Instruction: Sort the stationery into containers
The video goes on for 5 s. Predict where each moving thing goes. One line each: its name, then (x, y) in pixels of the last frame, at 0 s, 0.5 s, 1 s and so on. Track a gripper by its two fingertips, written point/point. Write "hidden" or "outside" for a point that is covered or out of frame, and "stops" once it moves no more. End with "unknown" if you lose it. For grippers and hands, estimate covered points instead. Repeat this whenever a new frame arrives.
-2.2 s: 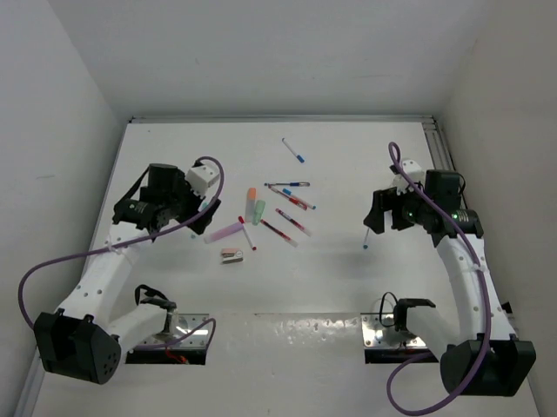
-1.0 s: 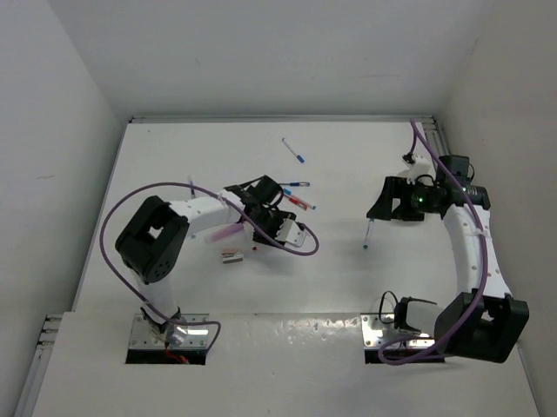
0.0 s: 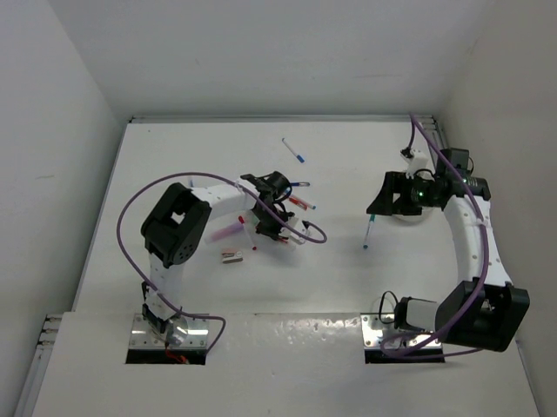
red gel pen with clear cap: (278, 236) (299, 210) (315, 192) (321, 194) (329, 193) (365, 185) (434, 170) (431, 173) (425, 182) stops
left gripper: (277, 233)/(274, 238) (297, 207)/(297, 212) (315, 189)/(316, 194) (323, 191)/(323, 195) (327, 183)/(332, 195) (308, 166)/(323, 194) (275, 164)/(296, 188) (274, 182)/(292, 200) (279, 196)/(290, 211) (287, 207)/(290, 220) (290, 217)/(290, 226)
right gripper: (367, 211)/(393, 210) (353, 202)/(377, 204) (339, 189)/(361, 195) (333, 177)/(348, 185) (333, 176)/(341, 181) (370, 172)/(374, 176) (440, 159)/(443, 164) (434, 162)/(438, 166) (420, 166)/(432, 170) (408, 162)/(428, 170) (396, 162)/(419, 170)

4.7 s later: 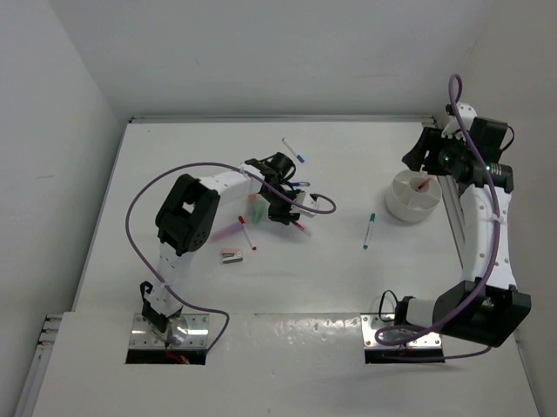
pink-red gel pen with clear cap: (294, 222) (295, 227) (301, 211) (312, 195) (323, 193) (337, 186) (412, 174) (434, 175) (426, 180) (416, 179) (416, 179)
left gripper: (289, 211)/(291, 223) (290, 220)/(289, 228) (296, 209)/(296, 214) (308, 197)/(309, 201) (320, 194)/(321, 198) (322, 180)/(329, 200) (295, 166)/(313, 190) (281, 169)/(302, 187) (277, 175)/(294, 186) (268, 175)/(283, 176) (270, 179)/(285, 178)
right gripper: (403, 161)/(425, 169) (392, 163)/(414, 172) (367, 170)/(389, 179) (343, 173)/(362, 183) (334, 173)/(345, 182) (339, 176)/(344, 179) (415, 165)/(419, 170) (440, 165)/(444, 170) (430, 164)/(446, 172) (425, 159)/(442, 169) (420, 158)/(439, 169)

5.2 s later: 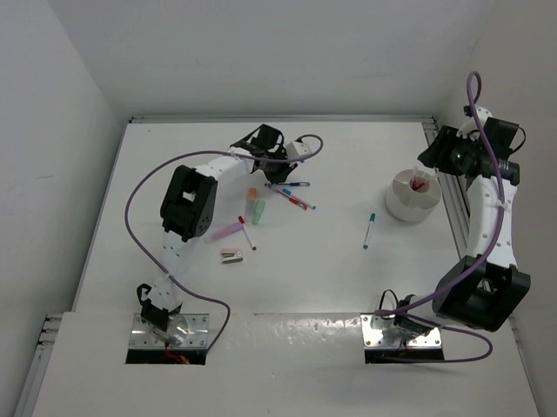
blue-grip ballpoint pen: (287, 184) (286, 183) (286, 182) (283, 182) (319, 156) (326, 157) (329, 159) (400, 159) (435, 166) (430, 179) (428, 185)
left gripper: (271, 181)/(285, 179) (273, 184)/(282, 183) (274, 184)/(280, 185) (274, 183)/(279, 184) (313, 159)/(315, 163) (320, 160)/(321, 164) (320, 155)/(328, 167) (298, 142)/(311, 166) (282, 146)/(298, 171) (275, 163)/(291, 182) (269, 179)/(287, 187)
right gripper: (419, 158)/(438, 169) (418, 159)/(437, 169) (417, 160)/(436, 169) (402, 156)/(425, 165) (350, 136)/(374, 146) (338, 128)/(354, 136) (336, 134)/(344, 140) (411, 138)/(416, 146) (444, 147)/(451, 156) (431, 160)/(445, 170) (422, 161)/(440, 173)

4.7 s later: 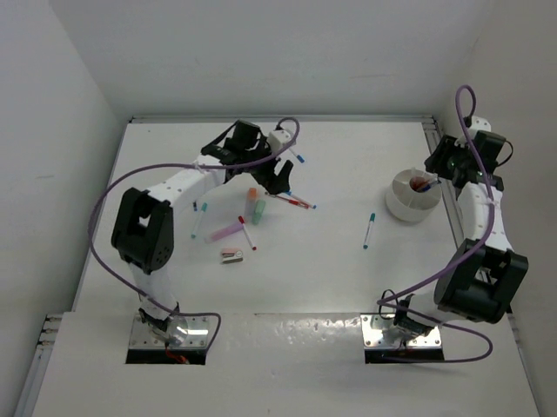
red-grip ballpoint pen: (286, 200) (286, 200) (286, 200) (288, 197) (289, 195) (289, 195) (292, 200) (302, 214) (313, 219) (330, 176) (333, 178)
left gripper: (272, 170)/(289, 186) (267, 185)/(285, 188) (266, 198)/(281, 196) (267, 202)/(284, 195) (270, 203)/(286, 194) (275, 198)/(285, 194) (281, 200)/(287, 199) (291, 213)/(293, 215) (302, 218)/(302, 222) (322, 181)/(323, 185) (326, 183)/(327, 187)
right gripper: (426, 165)/(442, 175) (420, 159)/(439, 171) (416, 156)/(436, 169) (414, 157)/(435, 170) (413, 158)/(434, 171) (412, 160)/(433, 171) (407, 162)/(428, 173) (396, 166)/(418, 177) (383, 169)/(406, 180) (352, 169)/(373, 178) (343, 167)/(353, 173)

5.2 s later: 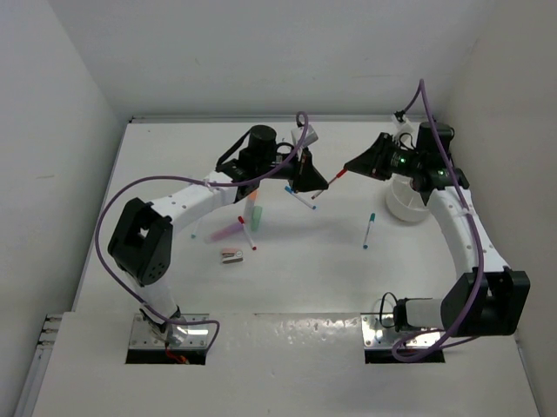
red-grip ballpoint pen: (333, 179) (351, 176) (420, 170) (429, 179) (426, 183) (426, 184) (426, 184) (426, 184) (426, 184) hidden hidden
blue gel pen with clear cap: hidden hidden (192, 193) (192, 193) (192, 193) (192, 193) (192, 193) (192, 192) (219, 144) (283, 149) (309, 163)
left gripper: (326, 183)/(327, 188) (312, 165)/(328, 195) (276, 144)/(290, 170) (240, 147)/(259, 158) (204, 153)/(222, 156) (181, 178)/(204, 178) (181, 192)/(200, 192) (186, 195)/(196, 195) (217, 149)/(221, 152) (279, 155)/(281, 160) (306, 169)/(307, 174)
right gripper: (344, 166)/(348, 170) (361, 163)/(365, 166) (429, 157)/(433, 163) (436, 168)/(441, 173) (420, 177)/(435, 185) (411, 165)/(429, 175) (407, 161)/(425, 171) (399, 159)/(419, 169) (369, 147)/(391, 159) (332, 133)/(357, 145) (316, 136)/(331, 144)

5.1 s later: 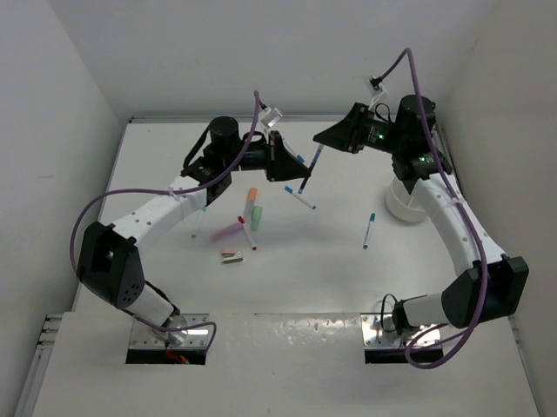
blue gel pen with clear cap: (312, 165) (357, 169) (423, 170) (429, 177) (427, 183) (426, 186) (426, 186) (426, 186) (426, 186) hidden hidden
white marker with teal cap: (199, 221) (199, 221) (199, 221) (199, 221) (199, 221) (199, 221) (199, 221) (200, 215) (223, 174) (279, 166) (305, 169)
left gripper: (309, 171)/(310, 175) (280, 156)/(294, 169) (245, 145)/(265, 158) (234, 150)/(254, 160) (211, 170)/(231, 175) (187, 200)/(209, 202) (186, 220)/(203, 221) (196, 224)/(201, 225) (219, 185)/(224, 186) (277, 179)/(279, 183) (302, 181)/(304, 185)
right gripper: (313, 138)/(325, 145) (358, 145)/(365, 150) (428, 151)/(433, 157) (431, 164)/(436, 169) (423, 170)/(431, 176) (413, 161)/(429, 172) (396, 156)/(417, 168) (384, 154)/(406, 167) (345, 155)/(370, 168) (319, 143)/(347, 156) (305, 143)/(327, 153)

